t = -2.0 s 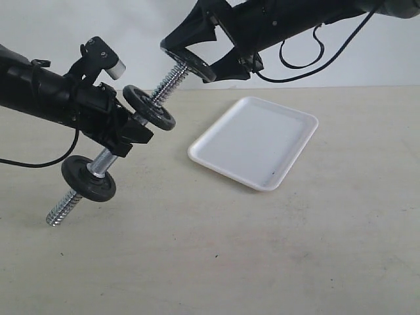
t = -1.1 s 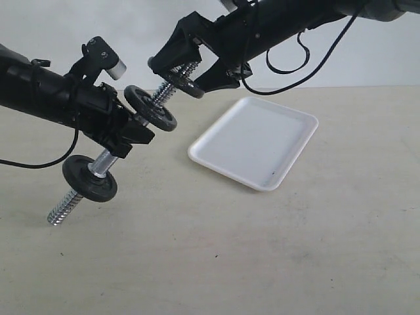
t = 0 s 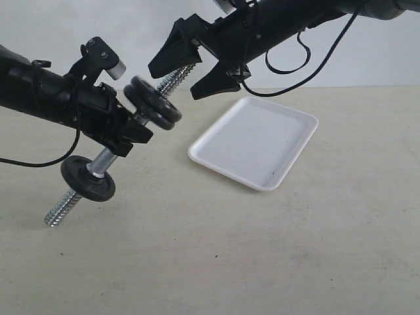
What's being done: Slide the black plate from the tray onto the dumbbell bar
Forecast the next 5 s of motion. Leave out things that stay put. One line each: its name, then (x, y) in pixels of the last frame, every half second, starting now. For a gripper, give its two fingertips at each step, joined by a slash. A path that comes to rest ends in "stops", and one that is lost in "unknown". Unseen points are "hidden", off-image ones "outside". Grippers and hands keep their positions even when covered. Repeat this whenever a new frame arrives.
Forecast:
black weight plate: (157, 99) (154, 102) (152, 94) (129, 66) (161, 129) (160, 107) (166, 109) (169, 112) (179, 117) (184, 119) (184, 119)
chrome dumbbell bar with plates: (119, 143) (117, 143) (121, 140) (137, 125) (142, 171) (147, 152) (150, 146) (151, 145) (159, 149) (163, 150) (163, 150)
robot's left gripper: (146, 123)/(153, 132) (144, 123)/(151, 132) (147, 118)/(155, 124) (146, 102)/(156, 98) (161, 149)/(171, 147) (162, 130)/(172, 127) (168, 126)/(177, 123) (168, 128)/(178, 125) (179, 136)/(188, 132) (183, 137)/(192, 134) (183, 137)/(192, 134)
robot's right gripper: (150, 73)/(190, 95) (172, 58)/(209, 78) outside/(268, 17) outside outside outside outside outside outside stops

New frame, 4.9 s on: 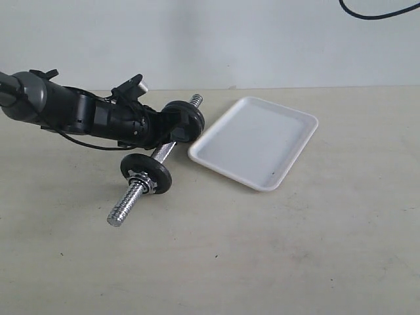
black weight plate: (184, 119) (184, 119) (196, 117) (201, 118) stops
chrome dumbbell bar with plates: (163, 150) (163, 150) (176, 147) (182, 149) stops
white rectangular tray: (254, 142) (254, 142) (260, 144) (264, 144) stops
robot's left gripper: (183, 137)/(192, 134) (183, 137)/(192, 134) (188, 121)/(201, 115) (189, 120)/(202, 114) (181, 113)/(193, 106) (169, 87)/(181, 81) (149, 57)/(159, 52) outside outside stops

